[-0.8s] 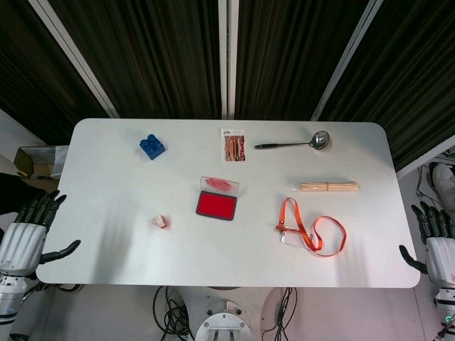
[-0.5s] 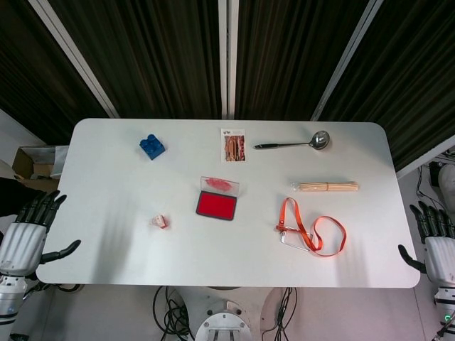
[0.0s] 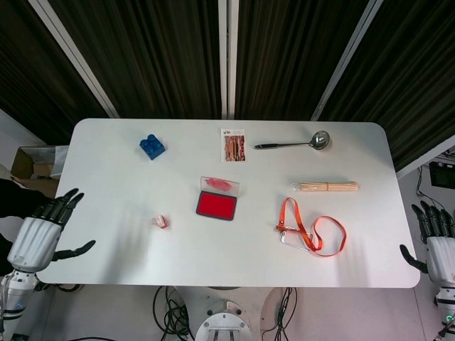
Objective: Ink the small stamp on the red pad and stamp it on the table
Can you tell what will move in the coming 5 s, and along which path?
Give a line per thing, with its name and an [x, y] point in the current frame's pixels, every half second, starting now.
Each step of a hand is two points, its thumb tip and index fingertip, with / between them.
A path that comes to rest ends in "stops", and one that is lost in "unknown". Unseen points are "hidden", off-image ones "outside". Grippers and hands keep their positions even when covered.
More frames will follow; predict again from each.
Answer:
small white and red stamp: [161, 222] [161, 222] [161, 222] [161, 222] [161, 222] [161, 222] [163, 223] [163, 219] [186, 210] [211, 202] [218, 202]
left robot hand: [95, 242]/[83, 194] [130, 235]/[150, 204] [145, 232]/[164, 208] [155, 229]/[168, 215] [157, 227]/[167, 215] [158, 226]/[167, 216] [159, 226]/[166, 217] [160, 223]/[167, 213] [185, 212]/[192, 204] [210, 206]/[217, 198] [216, 205]/[222, 197]

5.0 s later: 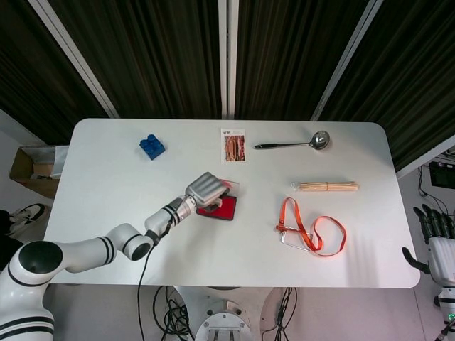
small white and red stamp: [218, 202] [218, 205] [218, 204] [206, 203] [171, 213] [155, 220] stops
left robot hand: [216, 205]/[222, 197] [218, 208]/[223, 199] [217, 208]/[222, 199] [206, 206]/[211, 197] [171, 216]/[175, 208] [154, 224]/[157, 215] [156, 224]/[158, 215] [156, 223]/[160, 214] [154, 222]/[163, 210] [152, 224]/[162, 211] [150, 224]/[160, 212]

